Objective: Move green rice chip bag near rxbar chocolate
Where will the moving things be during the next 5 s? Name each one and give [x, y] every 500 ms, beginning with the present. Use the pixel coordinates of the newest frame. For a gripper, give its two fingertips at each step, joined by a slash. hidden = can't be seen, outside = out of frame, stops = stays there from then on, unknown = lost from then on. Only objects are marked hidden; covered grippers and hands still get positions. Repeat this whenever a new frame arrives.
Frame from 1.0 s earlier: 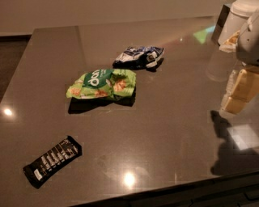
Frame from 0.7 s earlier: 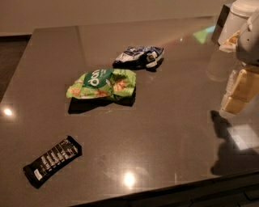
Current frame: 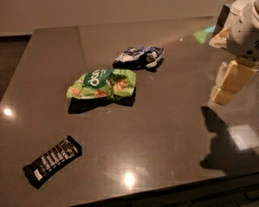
green rice chip bag: [103, 84] [103, 84] [103, 84] [103, 84] [103, 84] [103, 85] [102, 85] [102, 85] [102, 85] [108, 87] [115, 92]
robot gripper: [213, 106]/[210, 43] [191, 93]/[191, 36] [167, 81]/[171, 31] [151, 84]/[156, 38] [135, 87]/[140, 44] [123, 90]/[128, 51] [118, 91]/[122, 60] [114, 93]/[116, 68] [113, 90]/[113, 80] [119, 86]/[119, 78] [127, 89]/[125, 81]

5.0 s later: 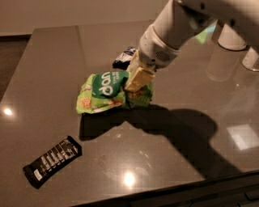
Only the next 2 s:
green rice chip bag: [115, 92] [114, 105] [108, 114] [105, 122] [109, 131]
robot gripper: [127, 89]/[125, 81] [128, 100]/[125, 90] [123, 107]/[120, 96] [122, 115]/[114, 93] [129, 131]/[109, 74]

